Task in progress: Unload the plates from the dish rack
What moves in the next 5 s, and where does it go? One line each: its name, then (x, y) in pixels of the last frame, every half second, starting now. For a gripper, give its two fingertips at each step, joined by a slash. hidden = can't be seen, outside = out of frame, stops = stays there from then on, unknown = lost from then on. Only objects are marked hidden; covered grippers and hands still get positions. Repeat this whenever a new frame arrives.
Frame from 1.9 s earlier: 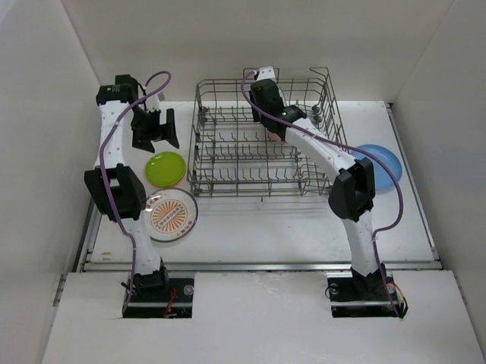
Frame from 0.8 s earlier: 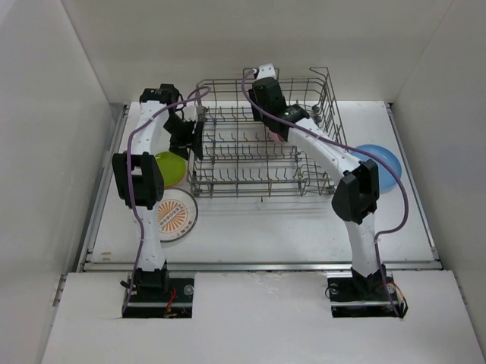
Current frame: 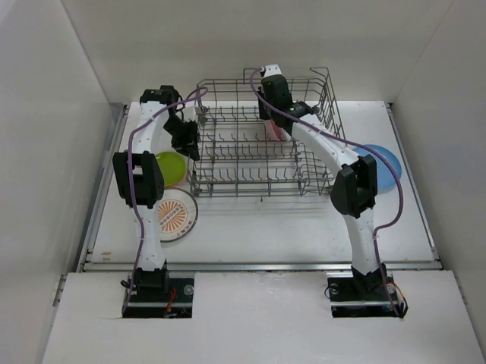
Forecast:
pink plate: (275, 120) (272, 112) (327, 80) (377, 102) (385, 145) (375, 165) stops
white plate with dark rim: (297, 118) (297, 118) (297, 118) (297, 118) (297, 118) (297, 118) (297, 118) (296, 117) (295, 111) (306, 90) (282, 110)
robot's left gripper: (197, 160)/(200, 159) (198, 160)/(200, 159) (198, 160)/(200, 159) (198, 160)/(200, 159) (198, 160)/(200, 159) (198, 160)/(200, 159) (197, 160)/(199, 160) (197, 160)/(199, 160) (197, 160)/(199, 159) (189, 160)/(198, 159) (178, 146)/(195, 147)
robot's right gripper: (263, 110)/(265, 110) (259, 103)/(261, 103) (283, 56)/(284, 56) (363, 84)/(364, 84) (361, 133)/(362, 133) (356, 139)/(367, 143) (337, 86)/(351, 91) (303, 101)/(326, 106) (294, 101)/(294, 101) (296, 84)/(296, 84) (276, 106)/(276, 106)

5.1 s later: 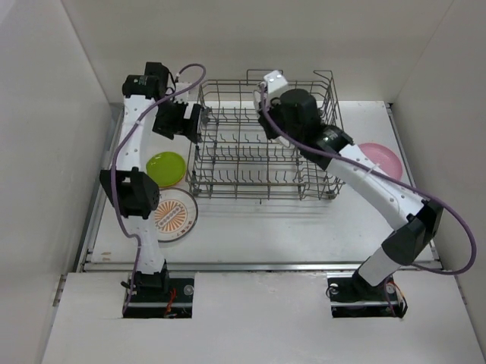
white plate with dark rim: (273, 118) (249, 148) (245, 161) (242, 163) (239, 161) (233, 157) (206, 147) (169, 151) (148, 192) (160, 206) (167, 214)
robot's left gripper: (175, 138)/(197, 141) (190, 127)/(210, 129) (206, 137)/(221, 135) (213, 146)/(222, 146) (222, 147)/(223, 147) (216, 145)/(217, 145) (188, 135)/(189, 134) (132, 138)/(133, 138) (126, 179)/(127, 179) (141, 190)/(154, 195) (137, 182)/(152, 186)
robot's right gripper: (260, 119)/(260, 119) (236, 156)/(237, 156) (225, 175)/(225, 174) (221, 175)/(221, 175) (219, 177)/(221, 175) (215, 181)/(232, 166) (215, 156)/(244, 145) (223, 147)/(251, 138) (230, 144)/(258, 137) (230, 144)/(258, 137) (268, 132)/(298, 134)

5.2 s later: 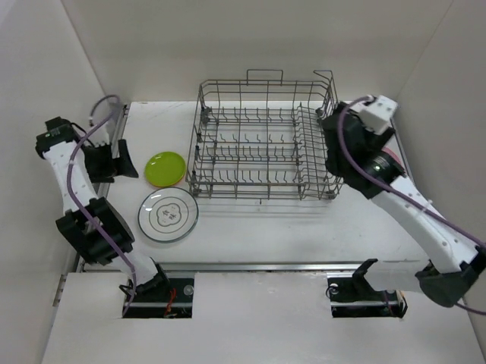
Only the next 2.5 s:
robot's left gripper: (115, 180)/(138, 175) (80, 188)/(110, 174) (83, 185)/(112, 170) stops
robot's right gripper: (342, 120)/(371, 136) (433, 149)/(460, 178) (415, 151)/(447, 174) (462, 164)/outside outside outside

